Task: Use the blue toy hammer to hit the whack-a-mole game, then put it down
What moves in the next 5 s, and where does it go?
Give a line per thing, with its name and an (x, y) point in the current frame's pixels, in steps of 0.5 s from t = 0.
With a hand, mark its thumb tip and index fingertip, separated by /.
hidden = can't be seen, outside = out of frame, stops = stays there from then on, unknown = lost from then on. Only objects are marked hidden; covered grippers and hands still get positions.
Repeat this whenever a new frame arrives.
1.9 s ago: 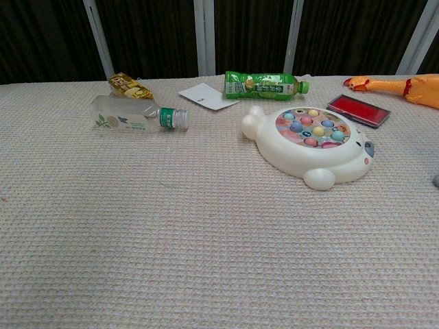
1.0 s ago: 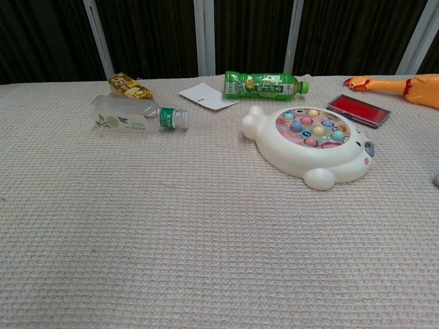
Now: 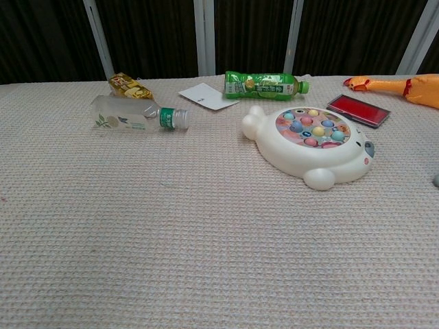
blue toy hammer: (437, 181) (437, 181) (437, 181) (437, 181) (437, 181) (437, 181) hidden hidden (410, 123) (361, 100) (354, 117)
right five-fingered robot hand: outside outside outside outside outside outside outside outside (413, 113)/(402, 137) (357, 91)/(352, 113) (350, 109)/(347, 130)

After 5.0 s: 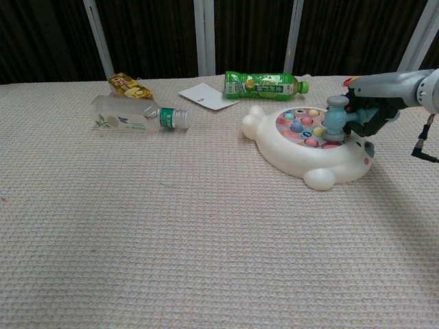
blue toy hammer: (354, 117) (363, 105) (368, 108) (389, 98) (413, 131) (428, 154) (432, 160) (433, 161) (434, 162) (427, 163) (430, 169)
right five-fingered robot hand: (350, 109)/(347, 130) (358, 97)/(355, 119) (364, 100)/(360, 121) (387, 90)/(380, 113) (416, 124)/(410, 146) (435, 148)/(430, 170) (438, 153)/(435, 174) (438, 155)/(437, 175) outside (428, 187)/(423, 143) (429, 187)/(420, 159)

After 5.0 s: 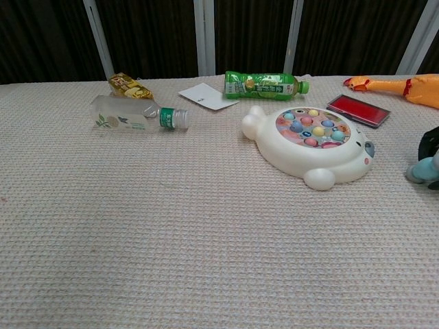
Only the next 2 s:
right five-fingered robot hand: (429, 187)/(420, 159) (430, 183)/(422, 156) (432, 180)/(424, 154) (433, 171)/(424, 146) (431, 140)/(419, 119)

